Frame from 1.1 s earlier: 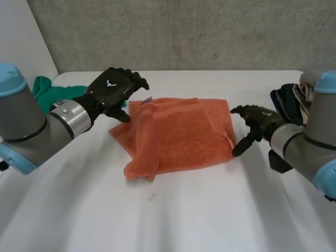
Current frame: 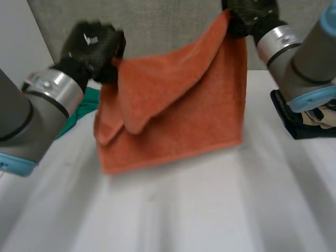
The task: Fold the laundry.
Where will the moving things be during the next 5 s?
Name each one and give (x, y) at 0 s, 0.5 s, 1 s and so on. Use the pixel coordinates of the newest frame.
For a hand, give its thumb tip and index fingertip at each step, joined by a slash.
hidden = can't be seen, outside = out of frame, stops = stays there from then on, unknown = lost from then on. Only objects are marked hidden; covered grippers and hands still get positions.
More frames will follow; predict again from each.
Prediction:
orange towel: (176, 102) (173, 120) (171, 137) (166, 143) (177, 139) (177, 142) (180, 139) (181, 134) (175, 124) (170, 103) (165, 92)
left robot hand: (114, 78)/(120, 58) (118, 106)/(123, 85) (121, 134)/(126, 112) (117, 135)/(122, 119) (94, 129)/(100, 115) (83, 148)/(91, 120) (88, 180)/(101, 149) (95, 150)/(104, 126) (86, 125)/(91, 104) (57, 95)/(59, 75) (38, 73)/(38, 56)
right robot hand: (233, 33)/(226, 12) (221, 90)/(212, 68) (208, 148)/(197, 124) (206, 160)/(197, 146) (264, 98)/(257, 86) (271, 124)/(257, 90) (255, 170)/(238, 143) (251, 143)/(238, 117) (270, 116)/(260, 92) (305, 84)/(299, 62) (324, 62)/(321, 42)

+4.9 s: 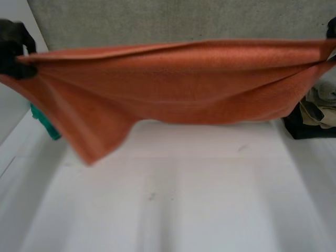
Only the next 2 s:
orange towel: (165, 86) (164, 120) (164, 34) (166, 133) (168, 159)
left robot hand: (34, 71)/(33, 52) (57, 82)/(59, 68) (51, 38)/(48, 19) (78, 145)/(82, 132) (66, 170)/(73, 155)
right robot hand: (333, 59)/(330, 38) (291, 75)/(284, 61) (280, 44)/(274, 27) (277, 142)/(266, 131) (297, 156)/(287, 144)

